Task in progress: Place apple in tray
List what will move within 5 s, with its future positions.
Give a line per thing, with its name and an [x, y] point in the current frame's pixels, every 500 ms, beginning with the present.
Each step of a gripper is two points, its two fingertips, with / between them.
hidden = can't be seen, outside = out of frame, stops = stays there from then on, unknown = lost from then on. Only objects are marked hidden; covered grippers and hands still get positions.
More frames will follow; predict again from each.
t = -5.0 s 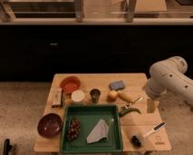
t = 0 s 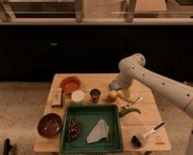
red-yellow apple: [112, 96] [112, 95] [112, 95] [111, 95] [111, 95] [110, 95] [110, 95] [110, 95] stops
robot's right gripper: [125, 97]/[112, 82] [124, 96]/[110, 82] [122, 95]/[108, 82] [121, 94]/[107, 82] [120, 94]/[106, 83] [120, 94]/[105, 83] [119, 94]/[105, 83] [119, 94]/[104, 84] [116, 93]/[105, 85] [116, 93]/[105, 85] [113, 88]/[109, 85]

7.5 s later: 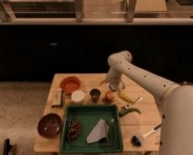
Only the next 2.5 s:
robot's right gripper: [117, 92]/[100, 84] [116, 96]/[100, 87] [117, 99]/[101, 89] [115, 99]/[104, 92] [110, 96]/[107, 94] [109, 94]/[108, 93]

